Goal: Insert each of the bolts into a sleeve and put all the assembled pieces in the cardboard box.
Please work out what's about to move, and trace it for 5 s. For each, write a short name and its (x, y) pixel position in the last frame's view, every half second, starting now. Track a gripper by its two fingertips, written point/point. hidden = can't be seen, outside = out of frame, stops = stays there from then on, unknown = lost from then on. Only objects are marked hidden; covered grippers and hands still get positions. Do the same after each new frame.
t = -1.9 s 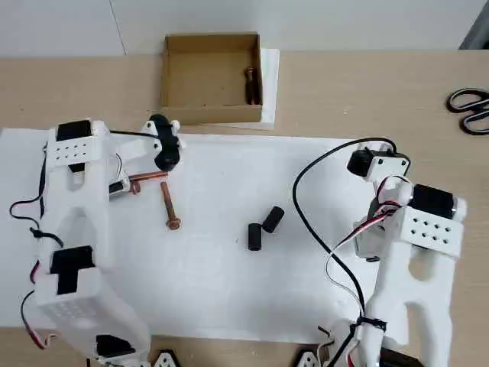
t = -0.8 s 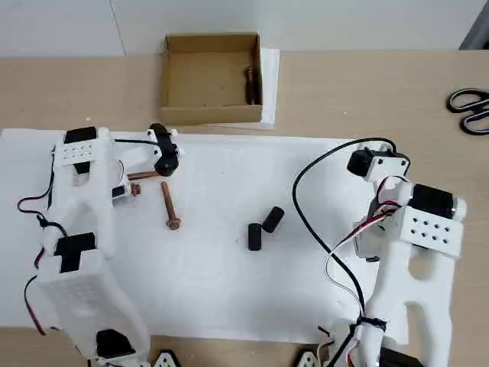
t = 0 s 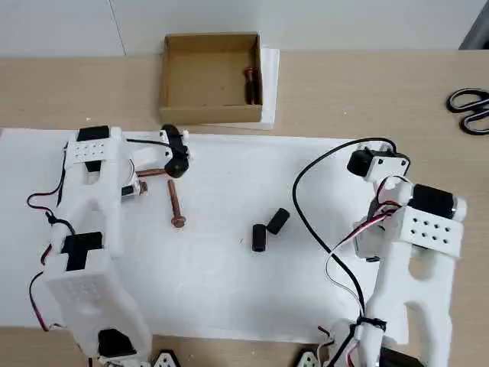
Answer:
copper bolt: (123, 192) (131, 193) (122, 163) (110, 146) (100, 143) (103, 157) (105, 171) (114, 183) (147, 191) (167, 196) (167, 200)
left gripper: (127, 185)/(129, 196) (134, 187)/(137, 198) (125, 156)/(129, 167) (112, 139)/(119, 147) (99, 136)/(109, 140) (99, 150)/(110, 151) (99, 164)/(112, 162) (106, 177)/(119, 173) (138, 184)/(151, 181) (157, 189)/(170, 186) (155, 193)/(168, 188)
right gripper: (364, 255)/(380, 258) (364, 255)/(380, 258) (364, 255)/(380, 258) (359, 260)/(375, 262) (351, 263)/(367, 265) (346, 249)/(362, 250) (341, 235)/(357, 235) (330, 223)/(346, 222) (291, 224)/(306, 220) (266, 227)/(281, 220) (264, 234)/(278, 226)

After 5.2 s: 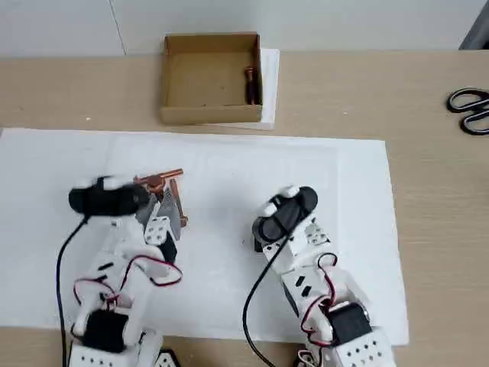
copper bolt: (167, 201) (174, 199) (182, 196) (193, 202) (205, 211) (212, 213) (215, 216) (221, 222) (223, 228) (224, 233) (227, 234)
left gripper: (154, 194)/(167, 190) (161, 192)/(175, 187) (168, 189)/(183, 184) (180, 195)/(195, 189) (193, 202)/(208, 197) (199, 203)/(214, 200) (202, 207)/(217, 203) (209, 215)/(224, 211) (210, 221)/(225, 217) (211, 227)/(226, 222) (211, 226)/(229, 225)
right gripper: (264, 236)/(277, 228) (249, 239)/(262, 230) (235, 242)/(247, 232) (229, 243)/(241, 232) (229, 243)/(241, 232) (227, 245)/(239, 235) stops

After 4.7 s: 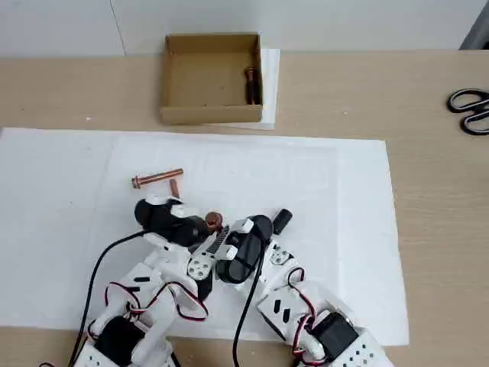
copper bolt: (226, 235) (227, 234) (229, 233) (235, 236) (240, 239) (252, 232) (282, 217) (312, 201) (326, 189) (326, 159) (304, 103)
black sleeve: (229, 240) (231, 239) (232, 238) (236, 238) (240, 239) (252, 232) (282, 217) (312, 201) (326, 189) (326, 160) (304, 103)
left gripper: (213, 229)/(228, 225) (210, 224)/(230, 225) (206, 219)/(231, 225) (209, 221)/(238, 231) (210, 220)/(239, 232) (190, 214)/(216, 224) (150, 209)/(167, 213) (109, 204)/(118, 202) (104, 188)/(114, 185) (103, 184)/(113, 180) (107, 189)/(117, 185)
right gripper: (224, 246)/(236, 236) (225, 245)/(238, 234) (227, 244)/(239, 233) (231, 244)/(243, 233) (234, 244)/(246, 234) (245, 237)/(258, 227) (274, 221)/(289, 213) (303, 204)/(319, 198) (318, 192)/(335, 187) (317, 164)/(334, 160) (296, 106)/(312, 103)

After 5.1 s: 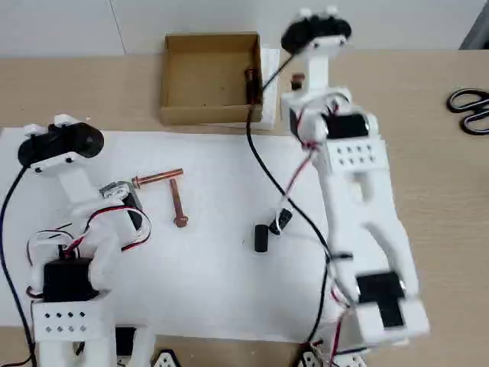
copper bolt: (299, 91) (256, 34) (248, 37) hidden (200, 88) (187, 91) (176, 93) stops
black sleeve: (299, 91) (256, 34) (248, 37) hidden (199, 84) (186, 87) (175, 90) stops
left gripper: (108, 190)/(118, 186) (111, 199)/(121, 195) (111, 199)/(121, 195) (111, 199)/(121, 195) (111, 199)/(121, 195) (111, 199)/(121, 195) (111, 199)/(121, 195) (112, 201)/(122, 197) (117, 208)/(126, 205) stops
right gripper: (291, 94)/(307, 90) (248, 37)/(264, 34) (238, 45)/(255, 40) (233, 50)/(256, 42) (235, 62)/(264, 52) (245, 94)/(269, 89) (257, 135)/(279, 133) (274, 203)/(300, 199) (269, 210)/(295, 207) (264, 205)/(290, 206) (260, 213)/(286, 214)

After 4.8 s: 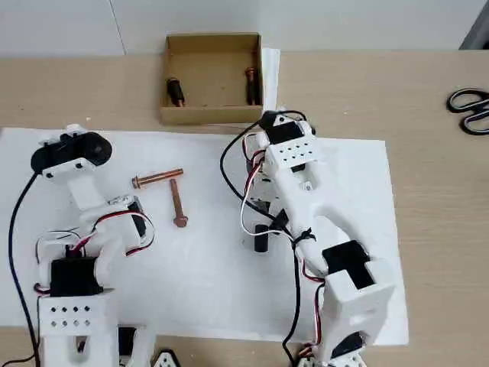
black sleeve: (280, 222) (278, 222) (274, 221) (270, 222) (280, 209) (334, 195) (358, 211) (357, 232) stops
black sleeve: (261, 239) (260, 239) (257, 239) (251, 239) stops
left gripper: (115, 205)/(125, 201) (115, 205)/(125, 201) (115, 205)/(125, 201) (115, 205)/(125, 201) (119, 197)/(130, 193) (144, 197)/(154, 196) (128, 177)/(140, 177) (134, 167)/(145, 159) (140, 170)/(151, 158) (150, 178)/(161, 161) (162, 188)/(173, 167)
right gripper: (261, 212)/(287, 212) (257, 216)/(285, 217) (258, 217)/(282, 220) (259, 218)/(278, 221) (270, 206)/(289, 208) (324, 193)/(343, 196) (348, 208)/(367, 212) (348, 229)/(366, 232) stops

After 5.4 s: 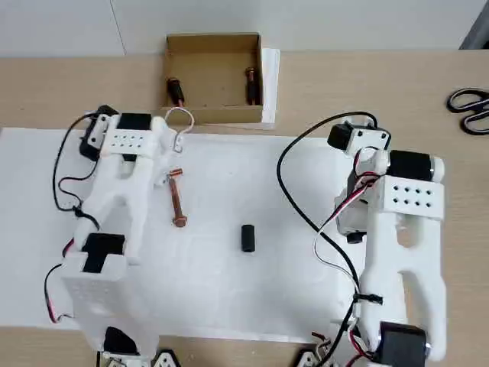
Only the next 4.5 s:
copper bolt: (157, 177) (157, 177) (157, 177) (151, 177) (148, 178) (148, 178) (148, 180) (146, 186) (153, 167) (162, 141)
copper bolt: (177, 203) (177, 203) (177, 203) (171, 203) (169, 204) (169, 204) (168, 208) (164, 218) stops
black sleeve: (355, 234) (355, 225) (355, 225) (355, 225) (355, 225) (355, 225) (355, 225) (355, 225) (352, 225) (348, 226)
left gripper: (157, 185)/(167, 163) (149, 187)/(156, 165) (148, 192)/(154, 168) (141, 192)/(147, 170) (140, 194)/(144, 172) (136, 195)/(140, 174) (132, 195)/(136, 177) (132, 192)/(137, 179) (140, 165)/(147, 156) (151, 133)/(160, 127)
right gripper: (346, 232)/(364, 234) (346, 223)/(364, 224) (346, 223)/(364, 224) (346, 223)/(364, 224) (346, 223)/(364, 224) (346, 223)/(364, 224) (346, 223)/(364, 224) (346, 223)/(364, 224) (342, 223)/(361, 224) (338, 223)/(356, 225)

